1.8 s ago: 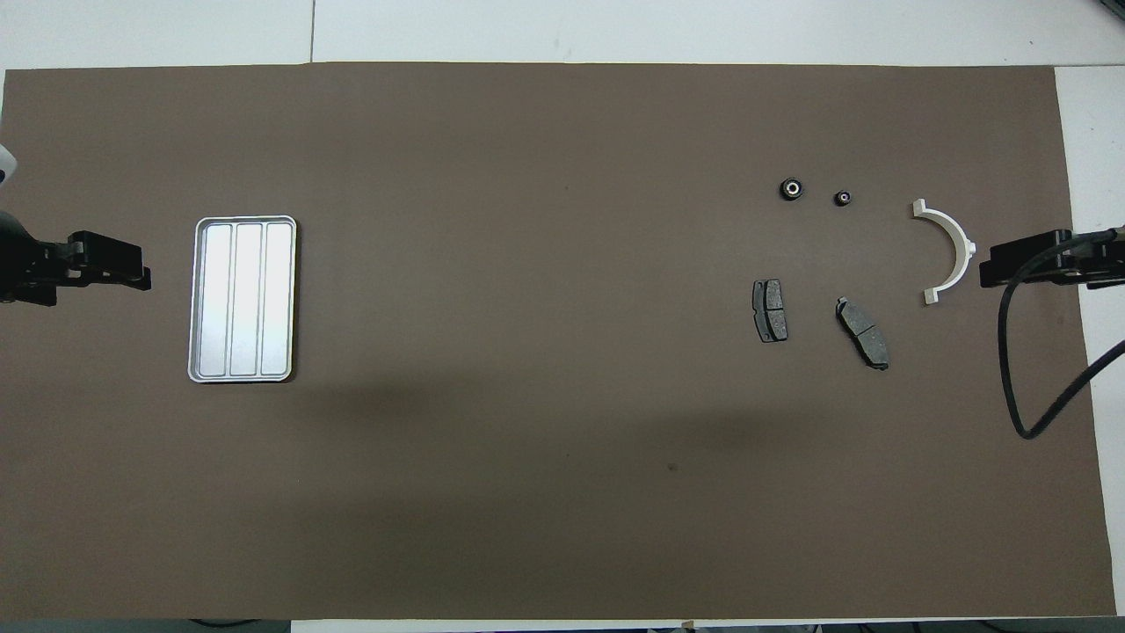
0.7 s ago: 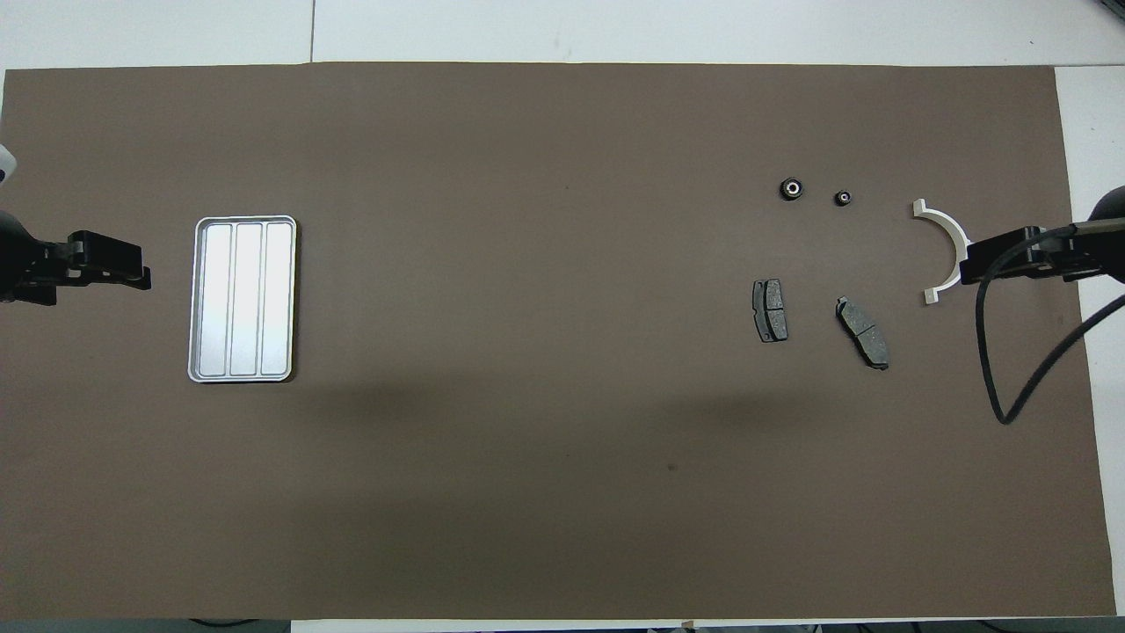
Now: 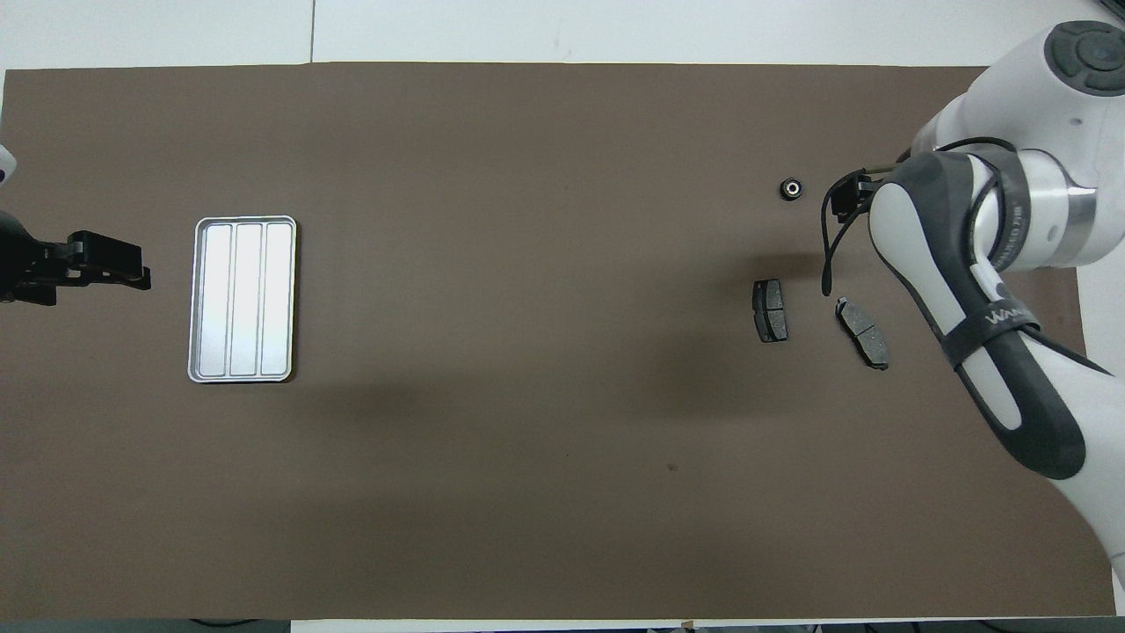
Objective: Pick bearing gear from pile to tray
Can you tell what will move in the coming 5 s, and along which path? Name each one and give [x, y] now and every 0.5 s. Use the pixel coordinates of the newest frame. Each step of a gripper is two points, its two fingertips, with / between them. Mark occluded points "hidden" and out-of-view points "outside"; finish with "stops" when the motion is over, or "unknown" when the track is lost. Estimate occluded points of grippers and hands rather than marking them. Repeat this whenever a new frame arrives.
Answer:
robot's right gripper: [905, 212]/[837, 214] [864, 188]/[799, 188] [837, 188]/[775, 186] [823, 188]/[765, 185] [817, 187]/[767, 184] [808, 187]/[771, 186] [798, 186]/[776, 185] [748, 183]/[726, 181] [604, 232]/[583, 222] [510, 277]/[492, 262] [483, 311]/[467, 296]

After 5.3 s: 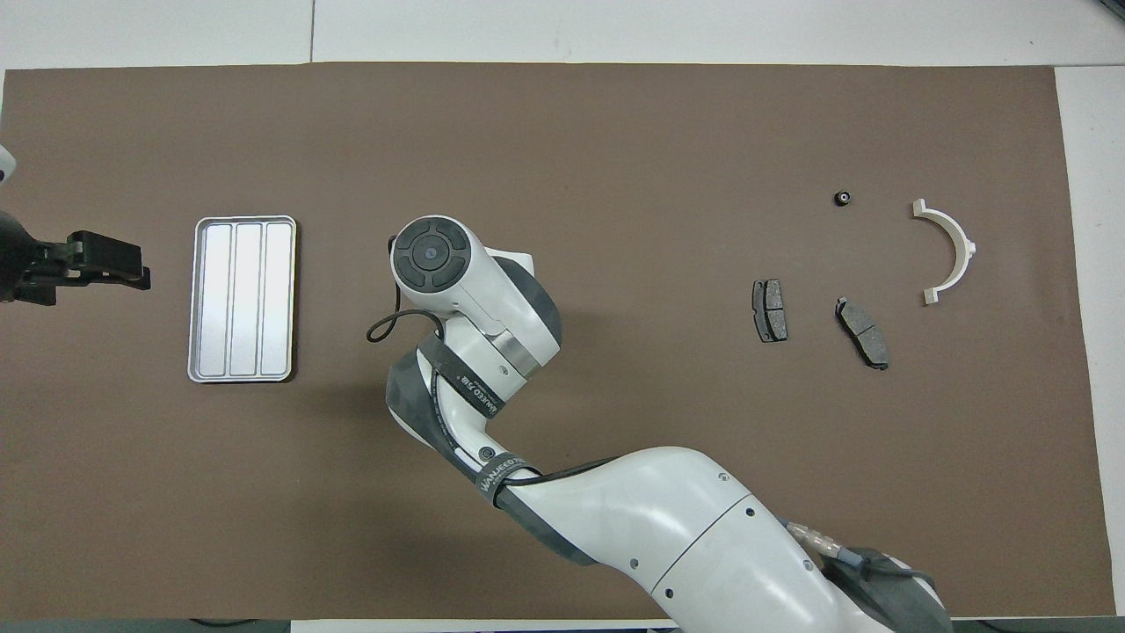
larger black bearing gear: hidden hidden [469, 308] [469, 308] [469, 308] [469, 308] [469, 308] hidden [425, 291] [271, 315] [234, 331]
robot's left gripper: [139, 277]/[49, 293] [139, 277]/[49, 293] [138, 276]/[49, 297] [340, 253]/[269, 287] [475, 269]/[419, 300] [487, 282]/[435, 311] [495, 291]/[448, 318] [476, 297]/[456, 309] [433, 282]/[413, 293] [281, 309]/[257, 317] [238, 324]/[215, 330]
robot's right gripper: [482, 311]/[467, 296] [507, 304]/[466, 266] [710, 185]/[641, 164] [870, 161]/[801, 162] [891, 167]/[826, 176] [885, 175]/[823, 182] [878, 185]/[822, 191] [875, 194]/[819, 201] [869, 198]/[820, 204] [858, 199]/[823, 203] [856, 200]/[830, 203]

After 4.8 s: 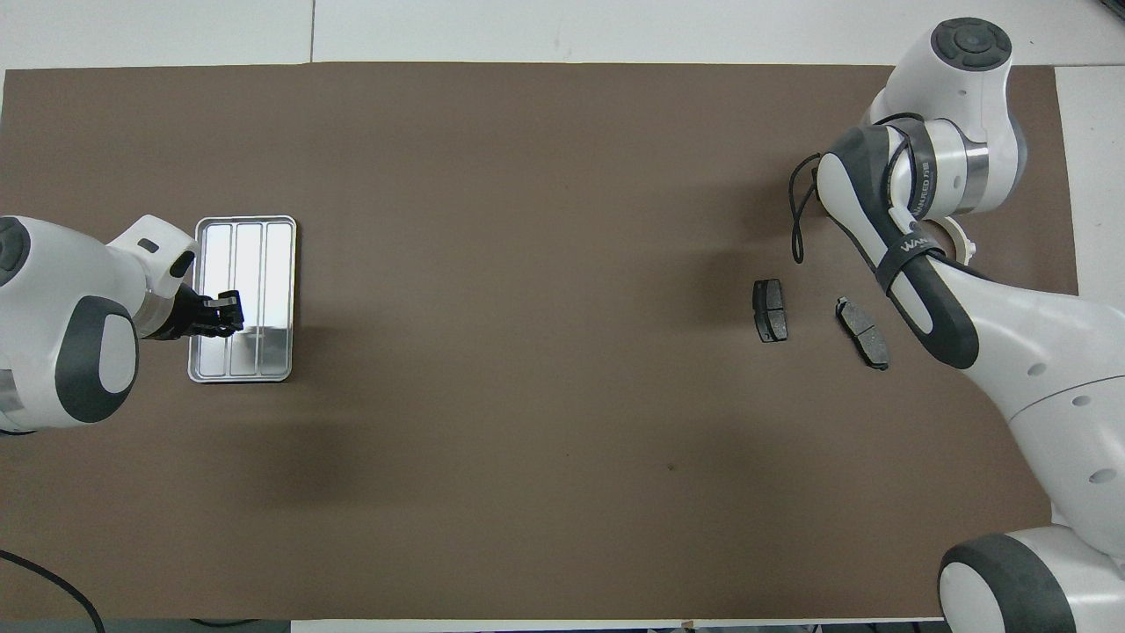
larger black bearing gear: [230, 327] [242, 339] [244, 344] [244, 348] [244, 348] [244, 348] [244, 348] [244, 348] [244, 348] hidden hidden
robot's left gripper: [235, 318]/[212, 324] [247, 331]/[225, 336] [250, 333]/[228, 338] [254, 341]/[232, 346] [267, 329]/[210, 343] [285, 316]/[225, 333] [302, 298]/[243, 320] [325, 285]/[267, 310] [350, 274]/[291, 301] [479, 260]/[426, 293] [495, 281]/[447, 310]
robot's right gripper: [854, 201]/[828, 204] [853, 201]/[837, 203] [851, 209]/[835, 210] [704, 229]/[688, 226] [551, 272]/[538, 263] [491, 303]/[480, 292] [485, 309]/[475, 298] [495, 317]/[466, 288] [554, 256]/[505, 212] [750, 158]/[674, 140] [924, 145]/[838, 146]

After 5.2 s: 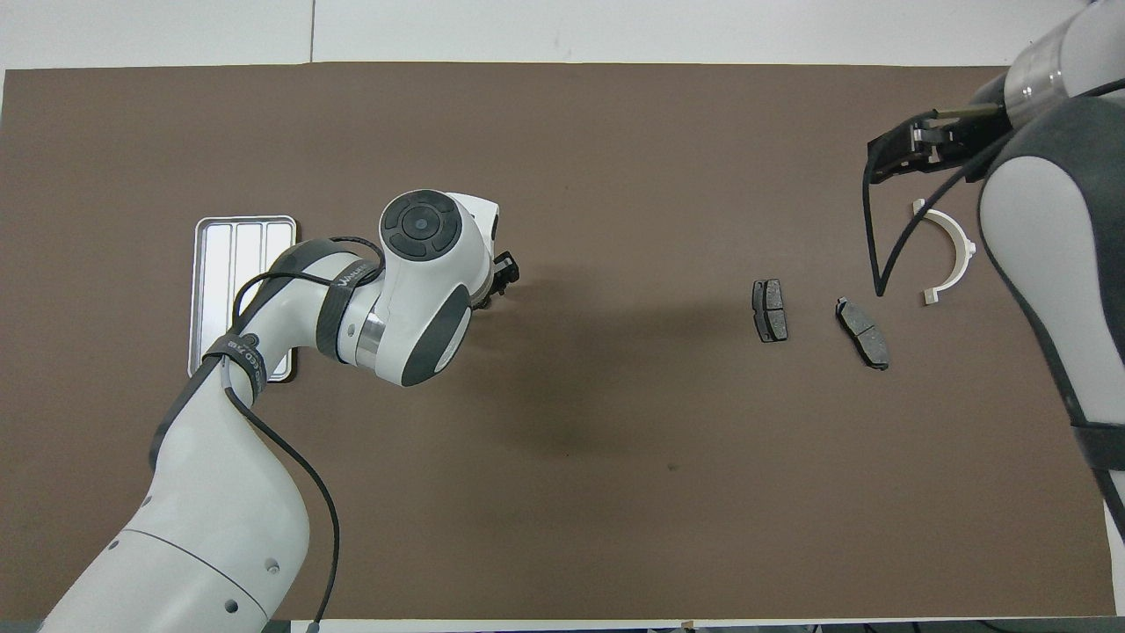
smaller black bearing gear: [480, 301] [480, 301] [480, 301] hidden [250, 286] stops
robot's left gripper: [495, 285]/[451, 311] [491, 290]/[461, 307] [483, 294]/[470, 302] [393, 272]/[379, 280] [222, 283]/[206, 288] [244, 282]/[228, 287] [247, 277]/[233, 282] [252, 277]/[231, 284] [249, 267]/[186, 289] [182, 270]/[104, 296] [143, 289]/[56, 318]
robot's right gripper: [960, 168]/[871, 170] [1053, 194]/[955, 195] [1075, 209]/[976, 209] [1086, 217]/[988, 214] [1084, 222]/[986, 219] [1079, 230]/[982, 228] [1076, 233]/[979, 230] [1071, 238]/[974, 236] stops

